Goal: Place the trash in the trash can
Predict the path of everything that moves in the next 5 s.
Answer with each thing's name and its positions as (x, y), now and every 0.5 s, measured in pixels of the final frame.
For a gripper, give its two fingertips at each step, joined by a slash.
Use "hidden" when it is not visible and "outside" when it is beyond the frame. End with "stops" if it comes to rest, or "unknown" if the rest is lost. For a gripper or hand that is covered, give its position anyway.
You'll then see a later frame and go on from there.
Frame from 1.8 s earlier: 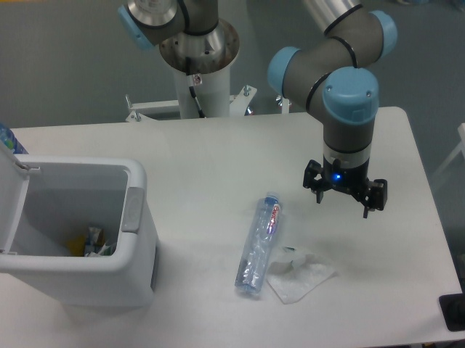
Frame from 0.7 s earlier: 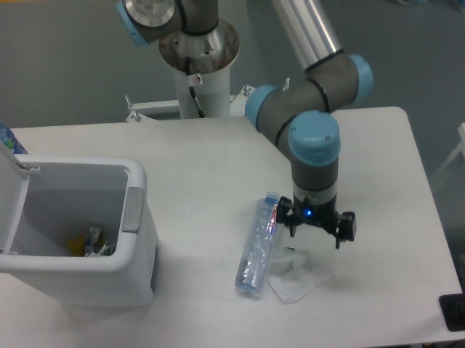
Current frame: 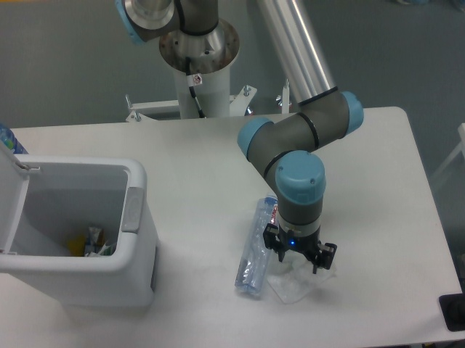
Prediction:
crumpled white plastic wrapper: (300, 274) (309, 277) (311, 278) (267, 266) (159, 237) (88, 224) (97, 250) (100, 257) stops
gripper: (314, 271)/(287, 262) (299, 271)/(299, 271) (306, 273)/(306, 273) (263, 249)/(263, 249) (123, 210)/(123, 210) (83, 201)/(34, 183) (142, 207)/(83, 191) (267, 252)/(214, 247) (269, 275)/(224, 266) (277, 276)/(236, 264) (274, 287)/(233, 275)

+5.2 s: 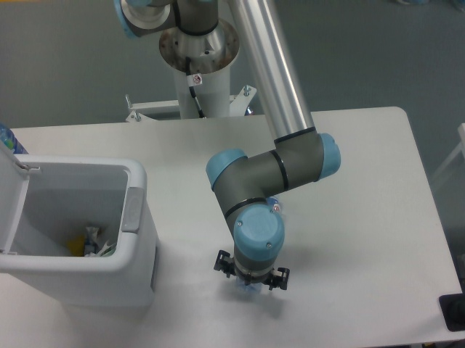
clear plastic bottle: (259, 245) (261, 244) (265, 243) (266, 237) (223, 218) (123, 198) (65, 202) (92, 224) (102, 232) stops
gripper: (271, 287)/(232, 276) (258, 285)/(243, 280) (259, 283)/(249, 280) (272, 278)/(261, 276) (230, 248)/(218, 245) (117, 200)/(104, 191) (42, 217)/(30, 207) (69, 237)/(18, 193) (103, 241)/(46, 195) (237, 261)/(180, 236) (321, 253)/(269, 243)

